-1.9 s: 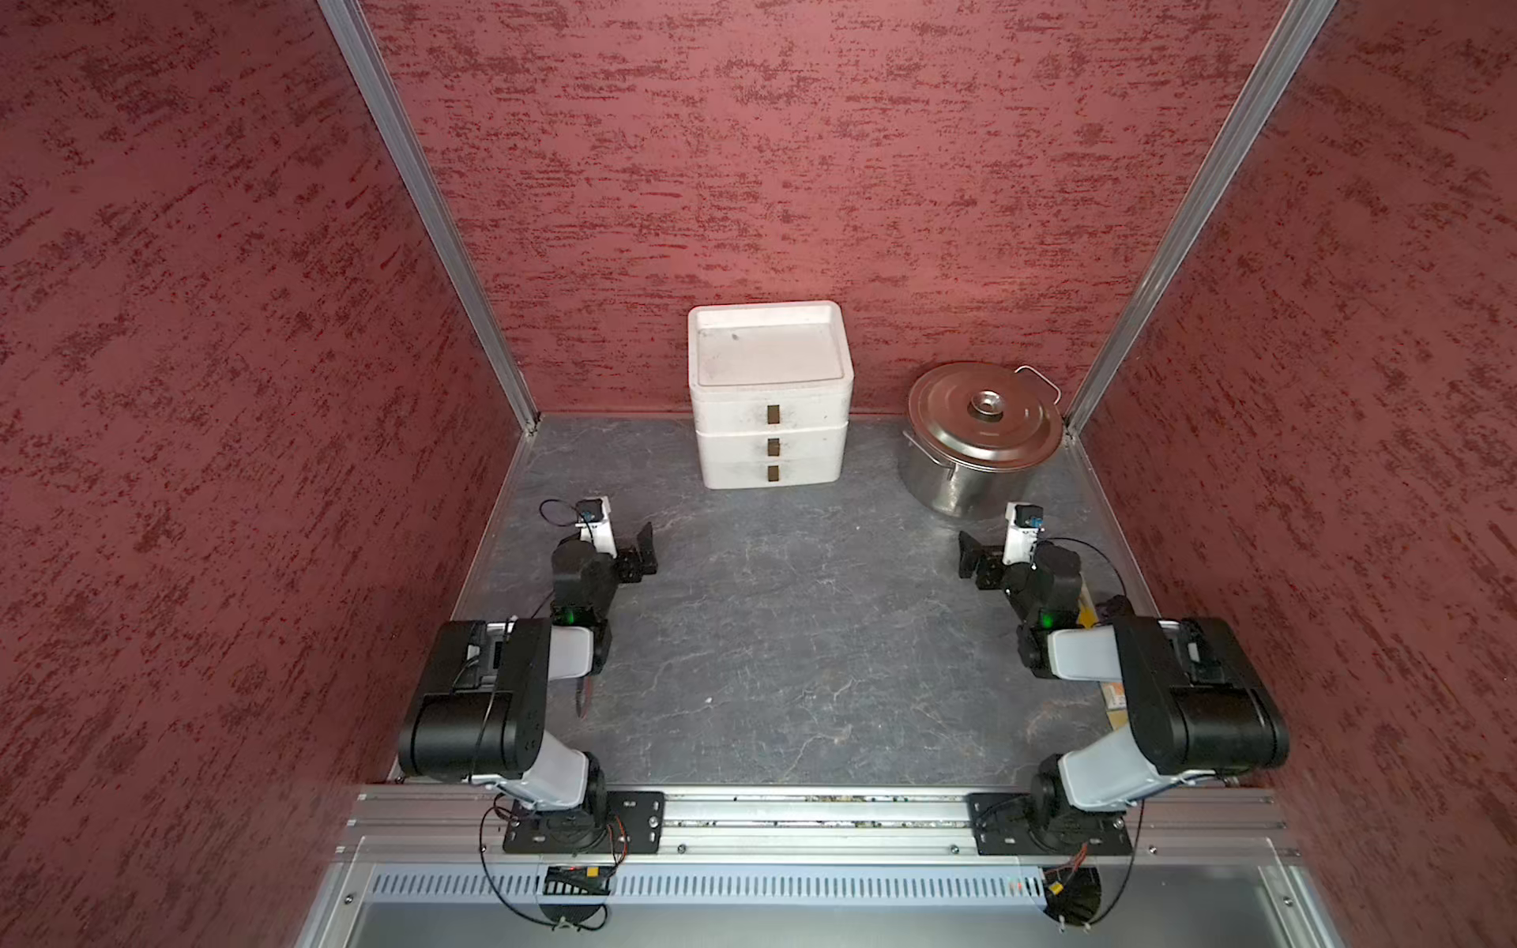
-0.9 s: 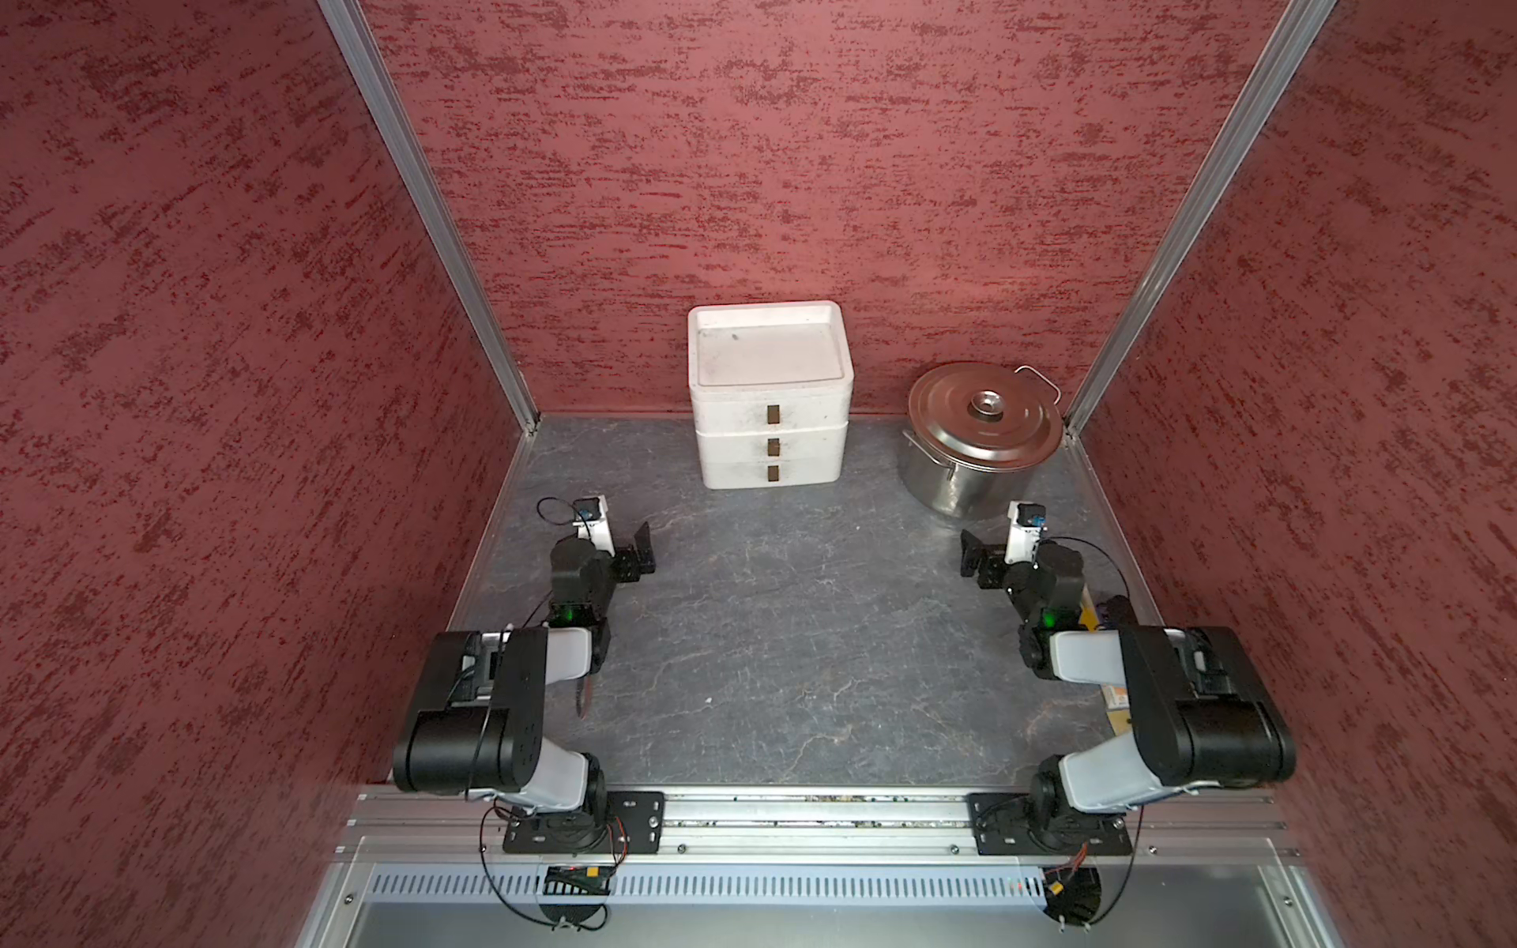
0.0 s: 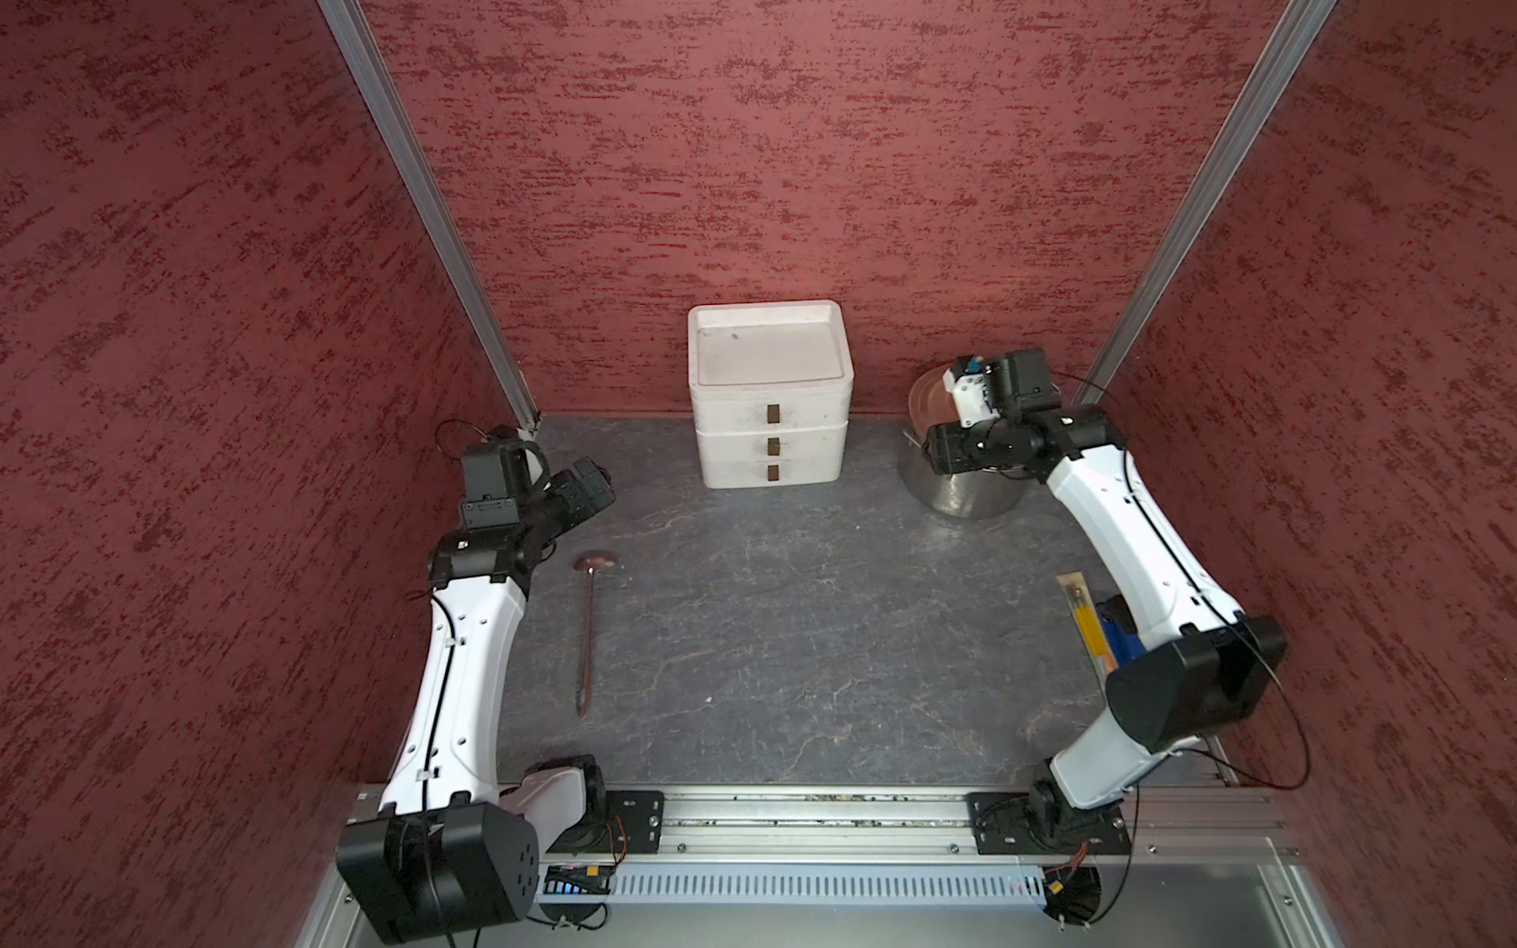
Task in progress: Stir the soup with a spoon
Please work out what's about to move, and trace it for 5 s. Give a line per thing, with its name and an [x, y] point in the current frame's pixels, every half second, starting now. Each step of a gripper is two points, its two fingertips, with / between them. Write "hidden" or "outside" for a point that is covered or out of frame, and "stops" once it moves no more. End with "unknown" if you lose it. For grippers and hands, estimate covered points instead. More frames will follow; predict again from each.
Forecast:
stainless steel pot: [974, 446] [974, 446] [974, 446] [974, 446] [974, 446] [974, 446] [974, 446] [974, 446] [974, 446] [974, 446] [953, 512]
round steel pot lid: [984, 415] [984, 415] [984, 415] [984, 415] [984, 415] [984, 415] [984, 415] [984, 415] [984, 415] [984, 415] [962, 476]
robot's left gripper: [554, 507]/[607, 475] [594, 522]/[648, 495] [578, 519]/[635, 491] [568, 521]/[627, 493] [562, 520]/[622, 492] [550, 525]/[612, 496] [549, 530]/[610, 497] [537, 537]/[600, 502] stops
robot's right gripper: [929, 449]/[969, 443] [913, 448]/[943, 438] [901, 452]/[927, 441] [907, 451]/[923, 444] [912, 451]/[919, 447] [920, 458]/[921, 458] [904, 451]/[930, 434] [902, 455]/[923, 441] [916, 444]/[923, 440] [916, 444]/[920, 442] [894, 515]/[898, 511]

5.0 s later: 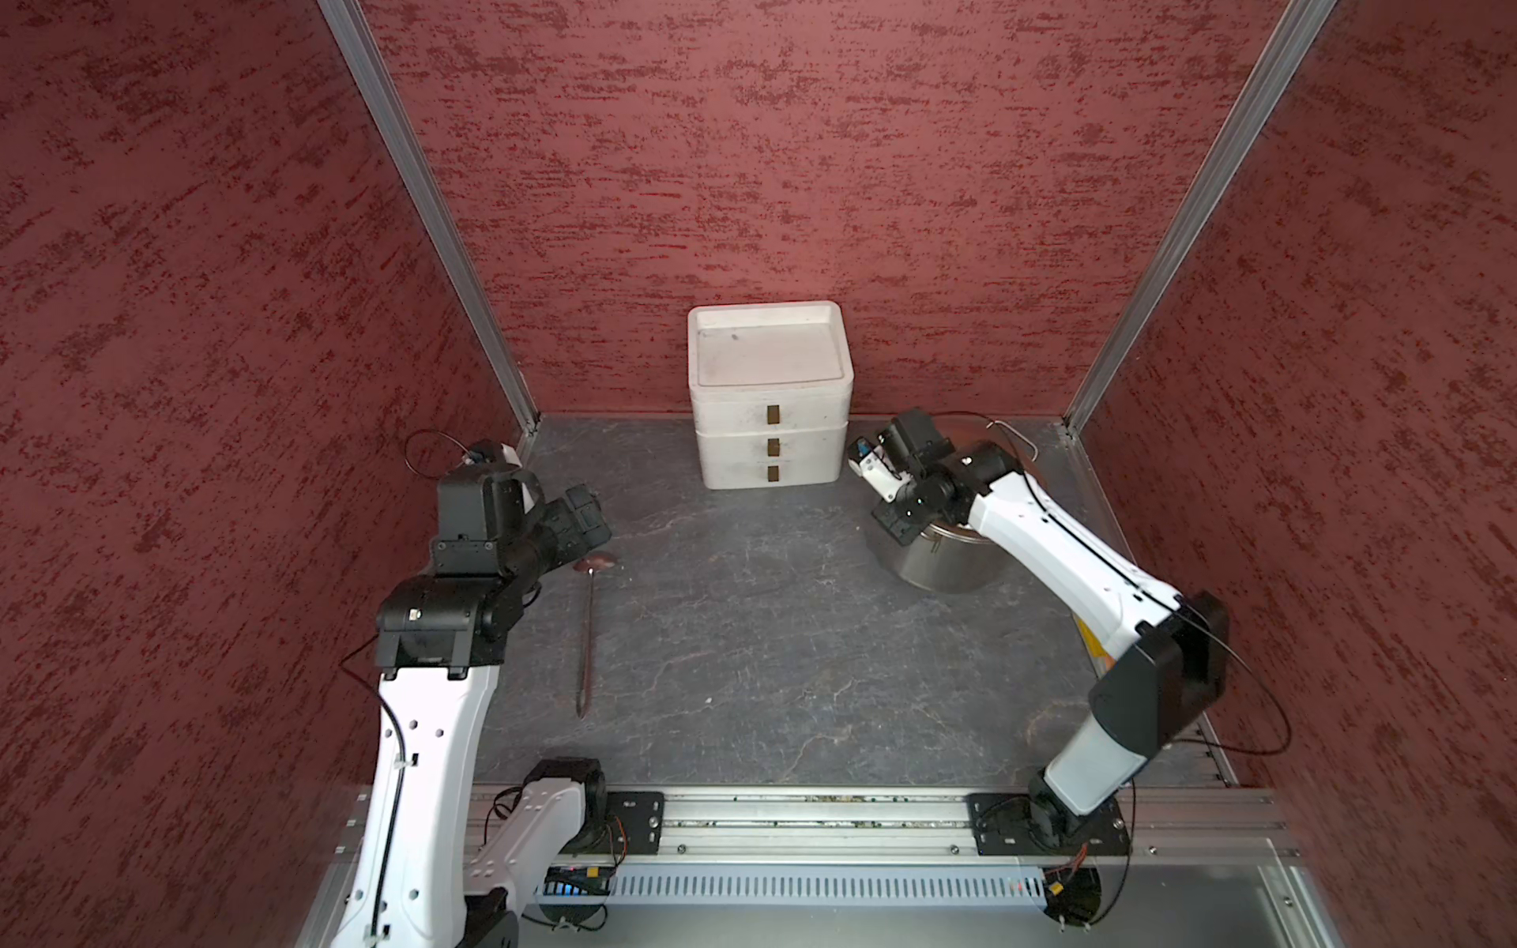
stainless steel pot: [953, 512] [872, 573] [816, 593] [806, 599] stops
round steel pot lid: [962, 476] [877, 542] [819, 568] [808, 579] [807, 584] [806, 589] [806, 590] [808, 569] [965, 450] [963, 496] [960, 503]
robot's left gripper: [527, 533]/[596, 502] [525, 559]/[595, 531] [515, 564]/[587, 536] [534, 578]/[601, 547] [554, 594]/[618, 561] [562, 599]/[624, 566] [562, 599]/[625, 566] [550, 606]/[614, 571] [541, 622]/[605, 582] [549, 652]/[608, 605] [553, 665]/[611, 617]
robot's right gripper: [894, 515]/[898, 511] [812, 618]/[815, 613] [744, 665]/[747, 659] [726, 674]/[754, 624] [790, 583]/[838, 546] [782, 593]/[823, 557] [791, 582]/[819, 556] [797, 559]/[827, 535] [956, 436]/[995, 434] [958, 485]/[989, 488] [950, 489]/[980, 492]

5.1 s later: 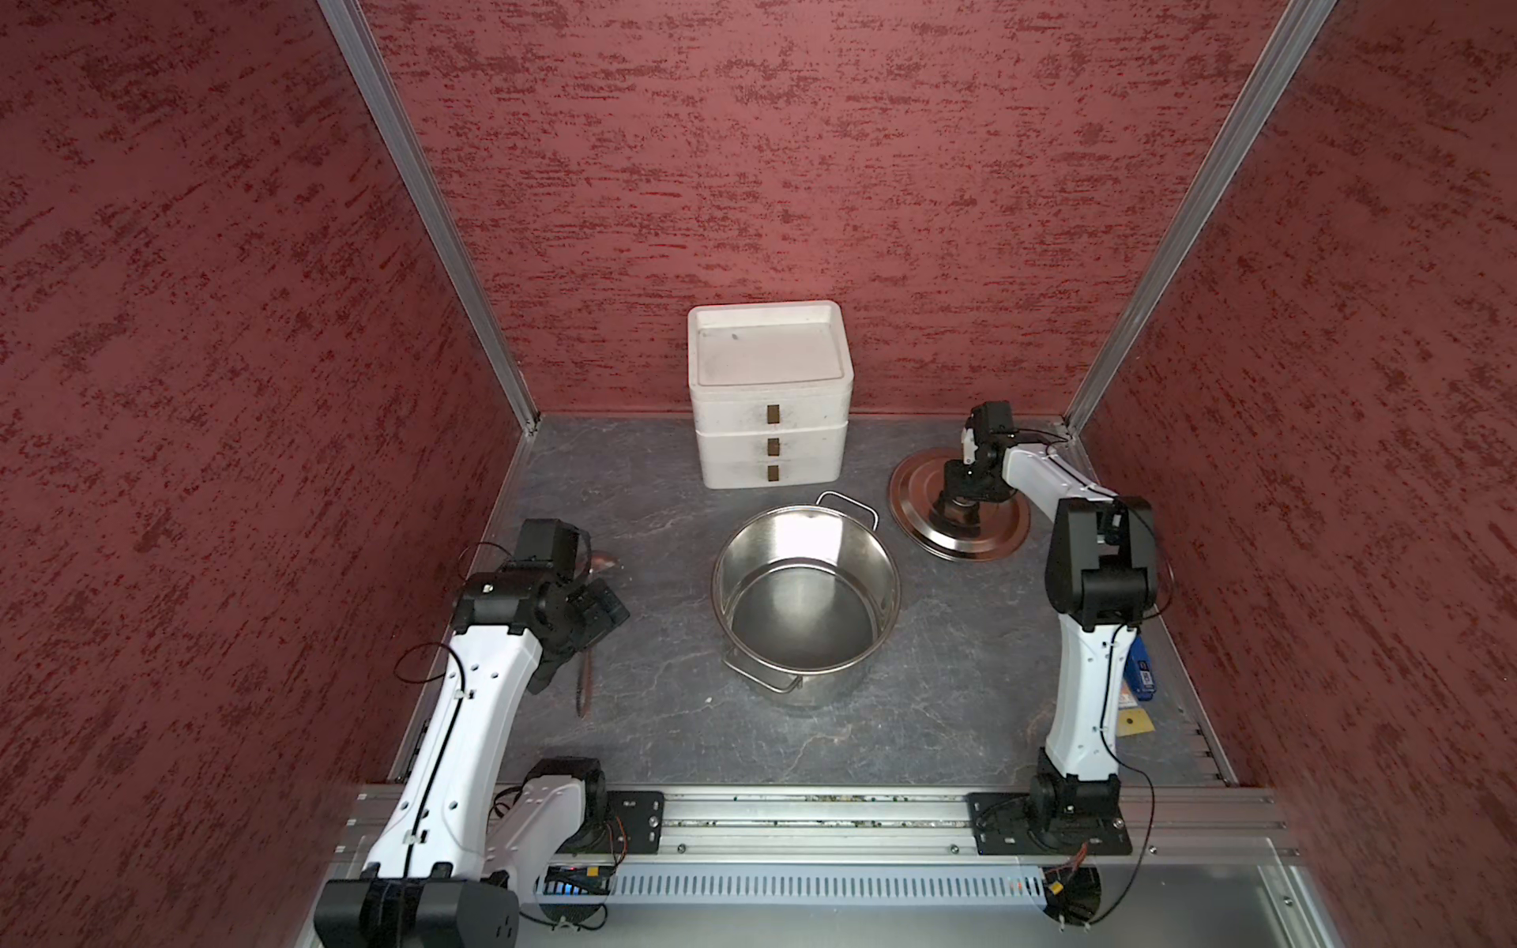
long metal ladle: [590, 623] [590, 623] [590, 623] [588, 623] [584, 608] [574, 533] [673, 450] [695, 458] [701, 462] [687, 460] [820, 465]
robot's left gripper: [555, 666]/[613, 619] [561, 663]/[615, 621] [570, 653]/[614, 620] [575, 644]/[605, 623] [589, 624]/[591, 622] [587, 548]/[589, 546] [697, 466]/[697, 464] [719, 469]/[718, 466] [722, 469]/[722, 467] [724, 503]/[725, 447] [667, 480]/[680, 448]
robot's right gripper: [951, 489]/[980, 492] [947, 488]/[983, 492] [961, 452]/[1003, 458] [957, 476]/[989, 481] [944, 456]/[965, 456] [841, 496]/[853, 470] [765, 551]/[768, 509] [756, 522]/[763, 478] [744, 525]/[745, 514] [739, 463]/[740, 460] [848, 428]/[850, 426]

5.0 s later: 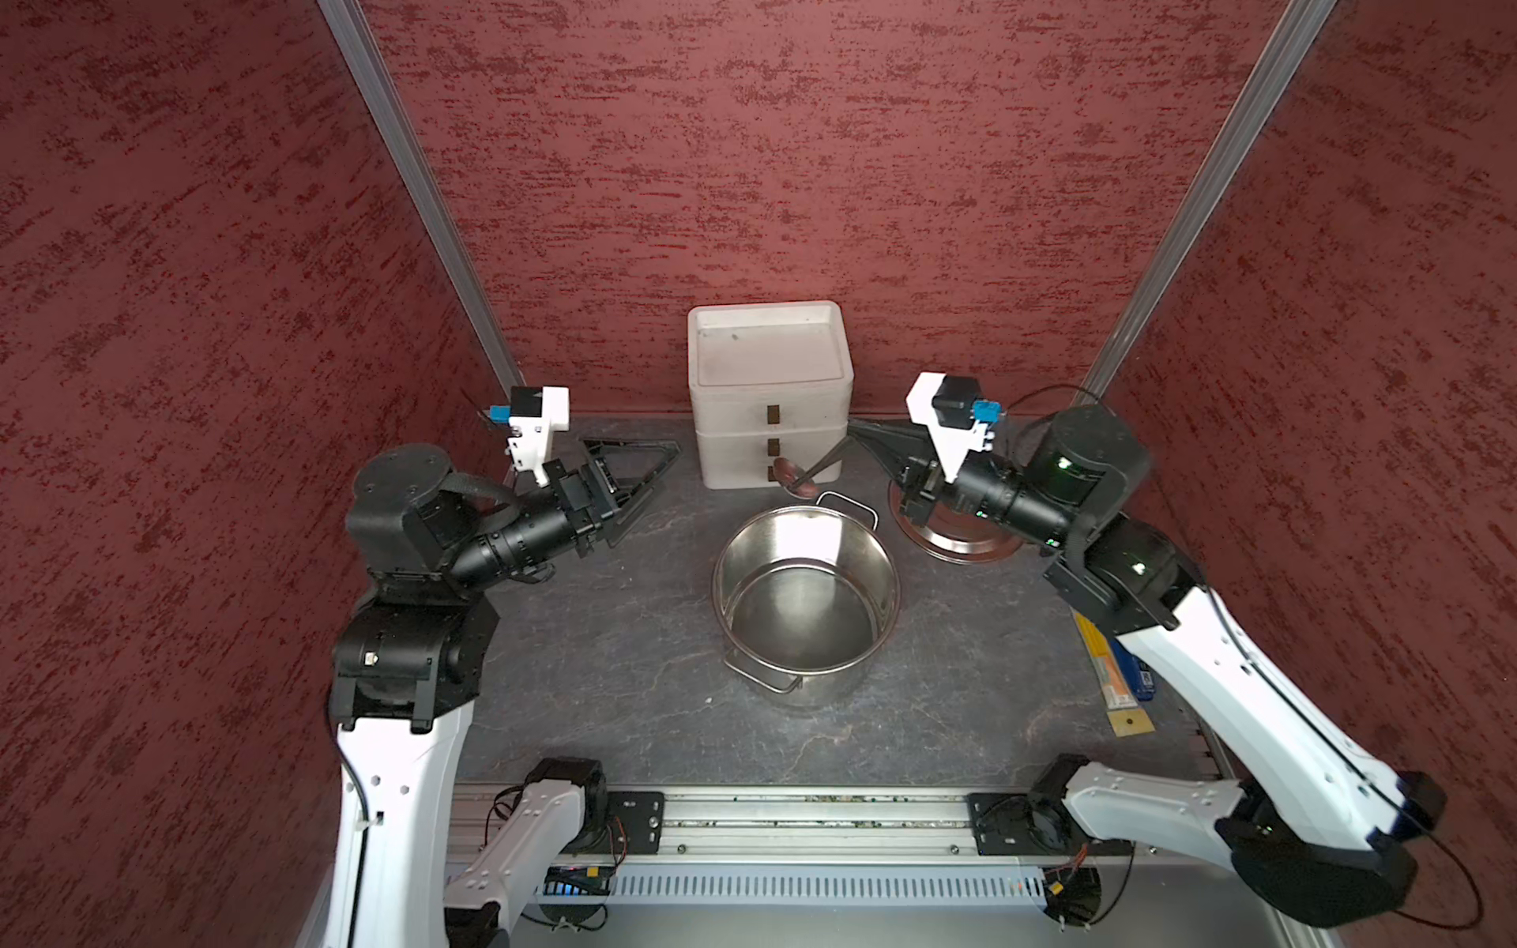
long metal ladle: [820, 465] [851, 543] [832, 616] [772, 620] [748, 600] [791, 603] [834, 606] [797, 608] [758, 578] [792, 552] [846, 569]
robot's left gripper: [667, 480]/[680, 448] [669, 537]/[709, 493] [631, 576]/[684, 537] [603, 574]/[659, 534] [600, 574]/[656, 534] [598, 573]/[654, 533] [601, 569]/[658, 530] [598, 565]/[655, 526] [585, 569]/[644, 529] stops
robot's right gripper: [848, 428]/[850, 426] [870, 480]/[871, 479] [832, 550]/[833, 548] [750, 575]/[750, 573] [724, 511]/[726, 510] [805, 474]/[806, 474] [870, 508]/[871, 507] [783, 561]/[784, 560] [724, 505]/[724, 504] [796, 465]/[797, 464] [864, 491]/[865, 490]

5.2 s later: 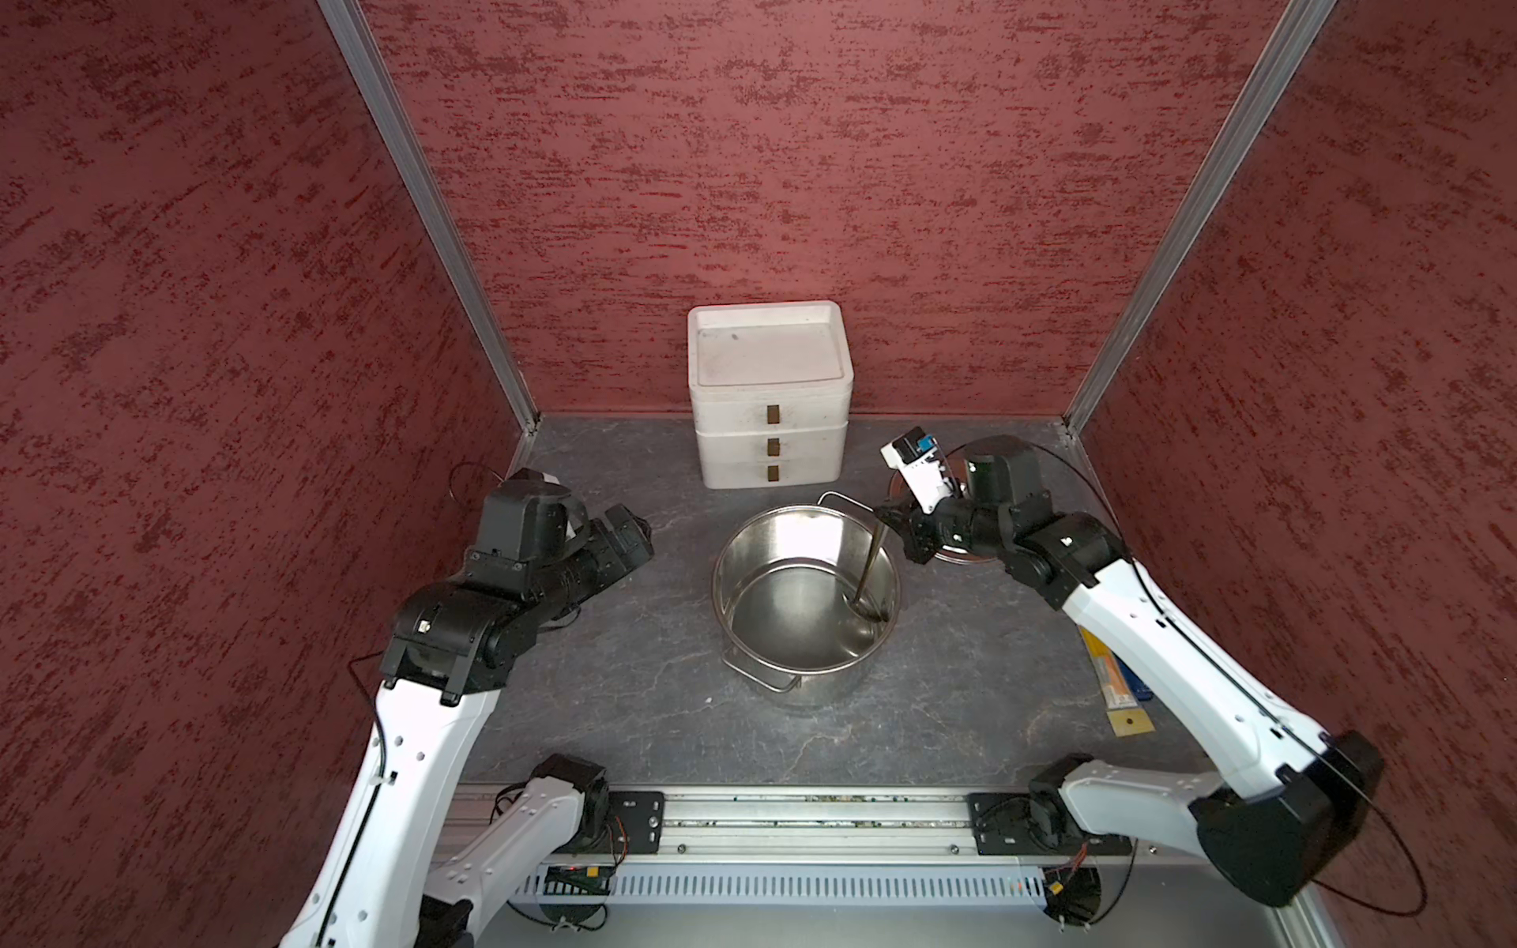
long metal ladle: [868, 576] [809, 608] [768, 601] [776, 562] [848, 552] [855, 595] [780, 628] [751, 580] [806, 558] [862, 561] [856, 601]
robot's right gripper: [877, 511]/[878, 510] [818, 568]/[819, 567] [731, 548]/[732, 546] [766, 490]/[767, 489] [852, 486]/[853, 485] [861, 535]/[862, 534] [771, 574]/[772, 572] [729, 517]/[730, 516] [808, 476]/[809, 474] [877, 499]/[878, 498] [867, 547]/[868, 546]

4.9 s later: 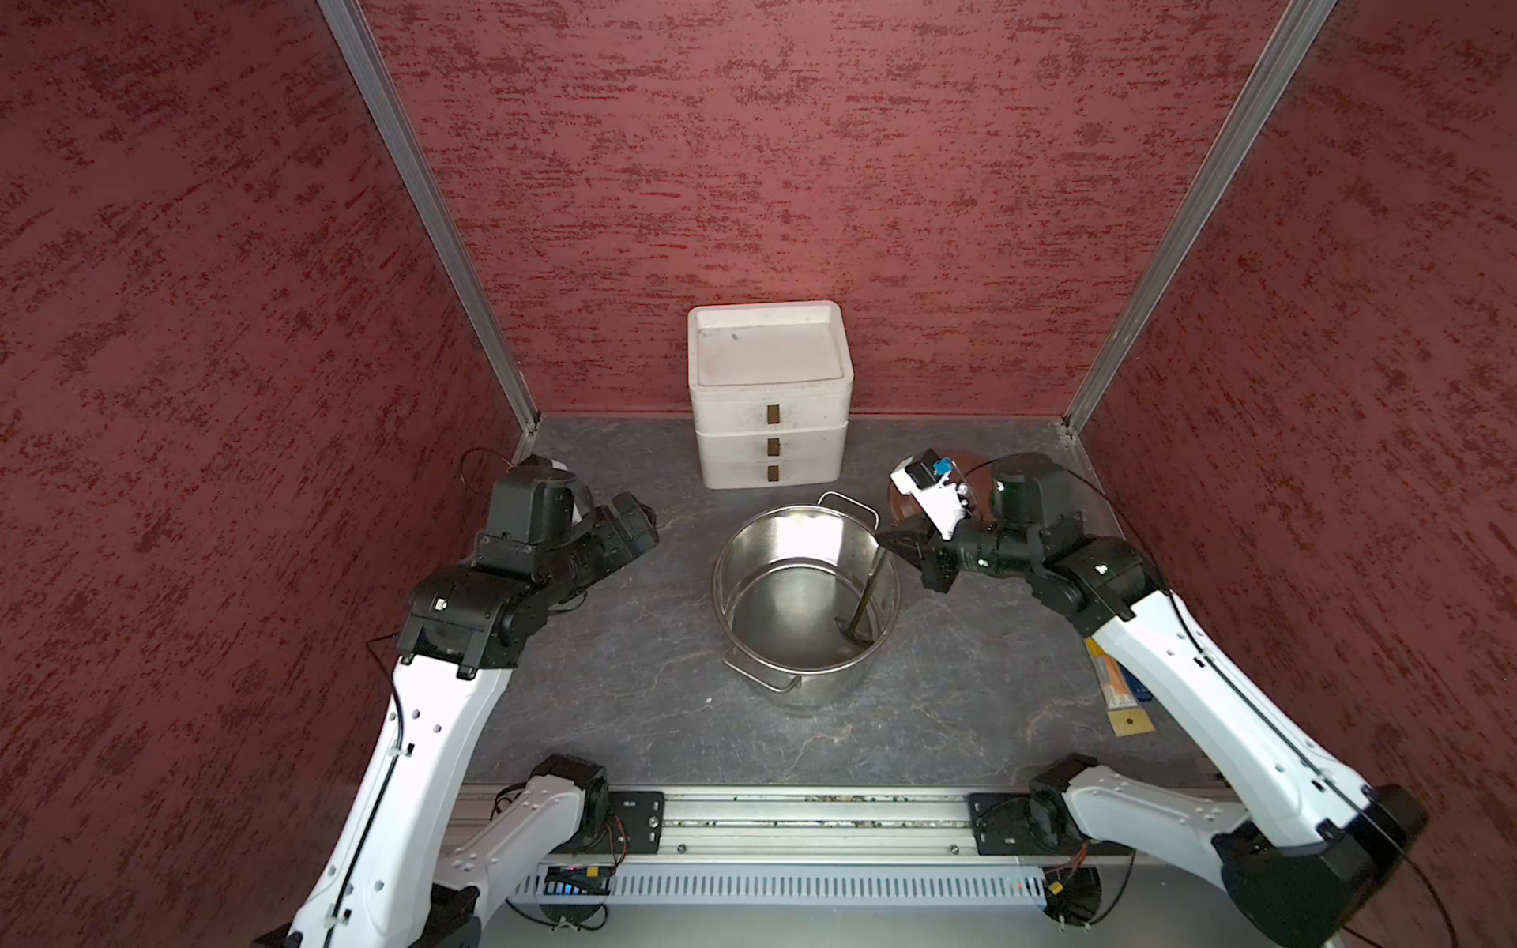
long metal ladle: [868, 595] [808, 626] [775, 581] [800, 547] [851, 568] [819, 616] [770, 601] [770, 550] [820, 562] [861, 592] [825, 626]
robot's right gripper: [876, 539]/[876, 538] [808, 572]/[808, 570] [744, 504]/[744, 503] [802, 472]/[803, 471] [872, 501]/[873, 500] [821, 577]/[822, 575] [737, 552]/[737, 550] [749, 490]/[750, 488] [843, 471]/[844, 470] [881, 535]/[882, 534] [802, 583]/[803, 581]

